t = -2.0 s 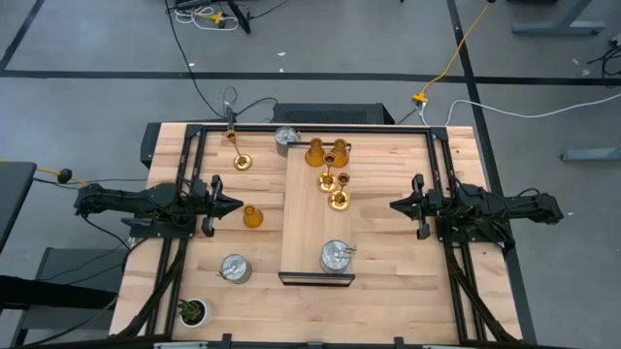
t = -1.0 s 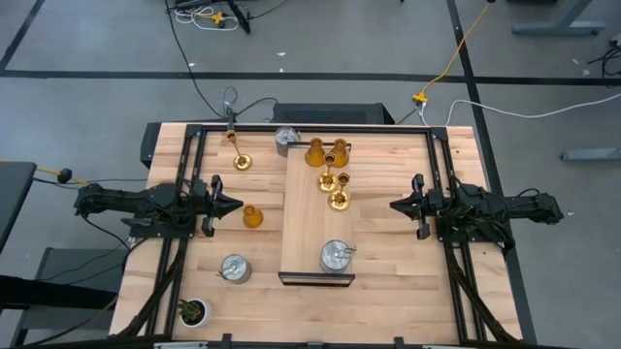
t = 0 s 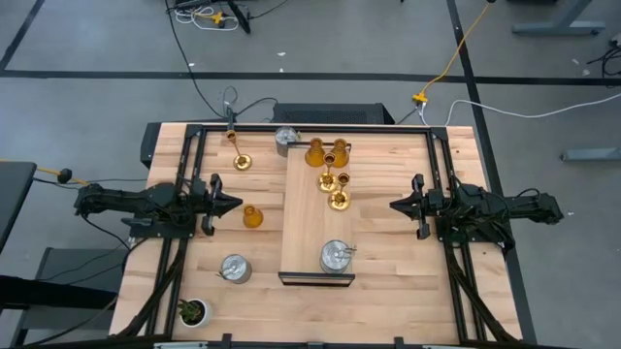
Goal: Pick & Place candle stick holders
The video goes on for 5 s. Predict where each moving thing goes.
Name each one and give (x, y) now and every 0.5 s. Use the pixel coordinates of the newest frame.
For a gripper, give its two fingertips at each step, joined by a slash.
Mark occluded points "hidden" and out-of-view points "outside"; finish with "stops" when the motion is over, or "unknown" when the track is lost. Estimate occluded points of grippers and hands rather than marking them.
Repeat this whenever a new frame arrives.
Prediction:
robot's left gripper: (241, 201)/(241, 202) (232, 191)/(232, 192) (223, 175)/(223, 176) (222, 170)/(222, 170) (216, 155)/(216, 156) (204, 138)/(204, 139) (210, 143)/(210, 143) (229, 166)/(229, 166) (237, 170)/(237, 171) (244, 161)/(244, 161) (246, 144)/(246, 144)

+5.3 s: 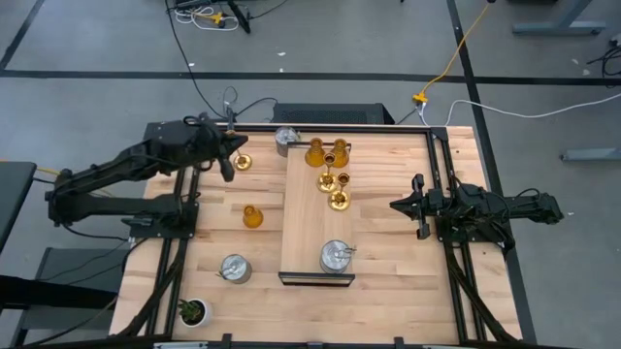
robot's left gripper: (248, 136)/(248, 137) (245, 129)/(245, 129) (246, 129)/(250, 135) (243, 122)/(253, 133) (229, 122)/(245, 132) (227, 125)/(244, 134) (229, 129)/(246, 139) (231, 131)/(246, 139) (234, 133)/(245, 139) stops

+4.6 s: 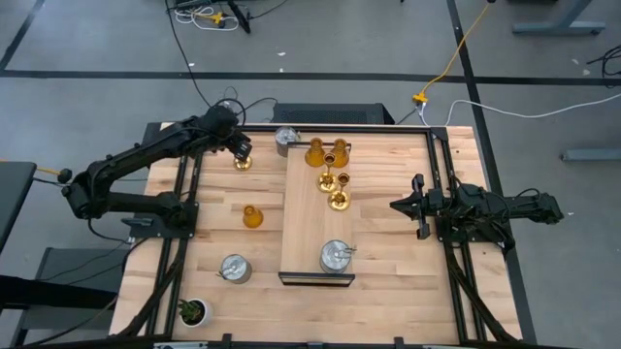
gold candlestick holder: (240, 152) (240, 152) (240, 152) (240, 148) (240, 144) (240, 141) (241, 141) (241, 141) (240, 141) (240, 139) (237, 136)
robot's left gripper: (235, 133)/(244, 139) (235, 133)/(244, 139) (235, 133)/(244, 139) (235, 133)/(244, 138) (236, 124)/(245, 130) (233, 119)/(242, 124) (234, 115)/(243, 120) (234, 114)/(243, 119) (233, 113)/(242, 119) (231, 113)/(239, 118) (228, 105)/(236, 112)

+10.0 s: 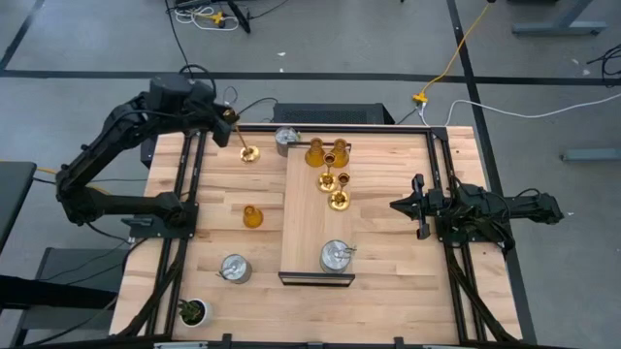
gold candlestick holder: (243, 140) (251, 138) (264, 147) (287, 169) (299, 187) (305, 194) (308, 194) (310, 193) stops
robot's left gripper: (233, 109)/(240, 115) (239, 104)/(245, 111) (260, 118)/(264, 128) (288, 143)/(289, 154) (303, 163)/(301, 175) (310, 171)/(308, 183) (316, 173)/(314, 186) (318, 173)/(316, 185) (318, 172)/(316, 184) stops

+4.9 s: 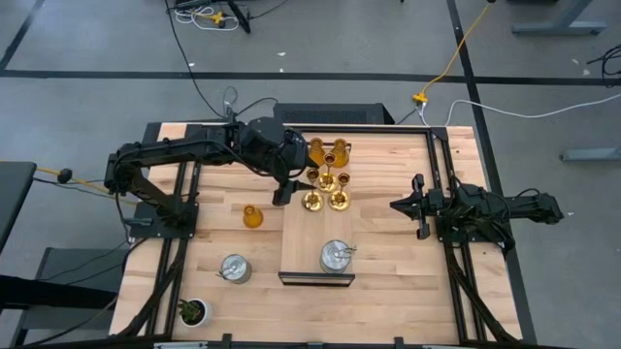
robot's left gripper: (318, 167)/(316, 187) (312, 165)/(310, 184) (299, 163)/(298, 181) (291, 165)/(291, 176) (288, 175)/(288, 182) (292, 180)/(291, 184) (296, 185)/(296, 186) (300, 196)/(300, 196) (297, 195)/(297, 195) (287, 195)/(287, 196) (295, 198)/(295, 198)

